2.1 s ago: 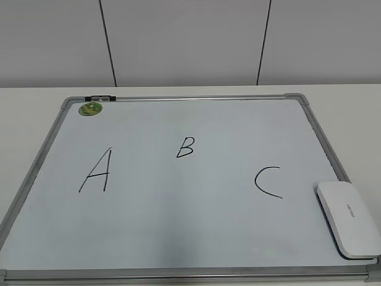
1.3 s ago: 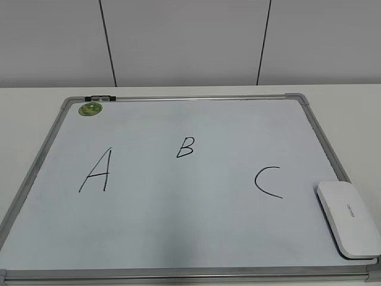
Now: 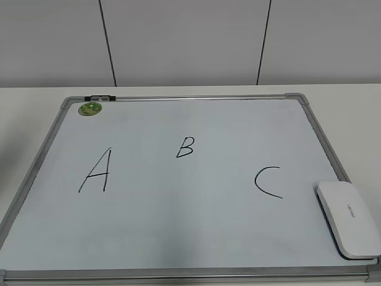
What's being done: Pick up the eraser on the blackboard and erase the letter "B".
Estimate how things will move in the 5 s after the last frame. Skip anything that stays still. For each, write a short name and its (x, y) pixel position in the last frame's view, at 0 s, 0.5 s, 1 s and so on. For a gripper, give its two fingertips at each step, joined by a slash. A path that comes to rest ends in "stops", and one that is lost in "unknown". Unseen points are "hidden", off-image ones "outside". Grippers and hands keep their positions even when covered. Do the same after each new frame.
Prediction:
left gripper: outside outside outside outside (18, 169)/(34, 168) (20, 171)/(36, 171) (25, 173)/(34, 173) stops

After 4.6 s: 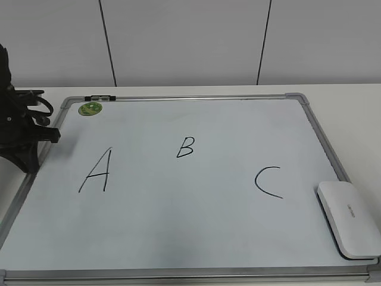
white board eraser: (349, 220) (349, 220) (349, 220) (349, 220) (349, 220) (346, 218) (342, 215) (335, 202) (312, 159) (275, 148) (239, 136)
right gripper: outside outside (335, 219)/(380, 218) (335, 218)/(380, 217) (327, 223)/(378, 222) (323, 220)/(374, 220) (319, 215)/(369, 216) (313, 200)/(361, 202) (291, 160)/(335, 161) (256, 149)/(296, 147) (222, 138)/(257, 134)

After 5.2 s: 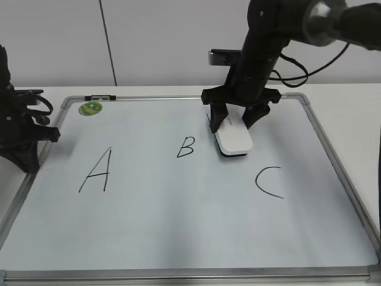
white board eraser: (230, 132) (221, 137) (217, 140) (209, 143) (187, 151) (169, 158) (161, 162) (179, 134) (222, 94) (278, 96) (312, 108)
right gripper: (213, 133)/(248, 129) (205, 139)/(238, 134) (202, 142)/(234, 136) (194, 145)/(227, 137) (171, 155)/(204, 145) (153, 162)/(187, 152) (143, 165)/(179, 156) (162, 137)/(198, 128) (204, 97)/(240, 89) (259, 100)/(297, 94) (293, 112)/(333, 107)

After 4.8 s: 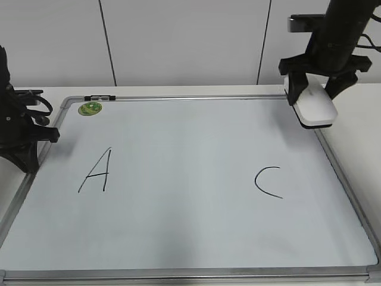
white board eraser: (311, 101) (315, 119) (318, 136) (319, 136) (317, 138) (314, 140) (311, 142) stops
left gripper: (27, 173)/(33, 173) (27, 173)/(33, 173) (27, 173)/(33, 173) (27, 173)/(33, 173) (27, 173)/(33, 173) (27, 173)/(33, 173) (27, 173)/(33, 173) (15, 157)/(38, 156) (6, 131)/(28, 130) (0, 105)/(14, 104) outside
right gripper: (291, 105)/(331, 99) (295, 122)/(335, 118) (299, 139)/(339, 136) (300, 139)/(340, 136) (298, 141)/(338, 138) (296, 143)/(335, 141) (293, 144)/(332, 144) (292, 126)/(331, 127) (299, 93)/(338, 94) (307, 57)/(346, 58) (313, 55)/(355, 54)

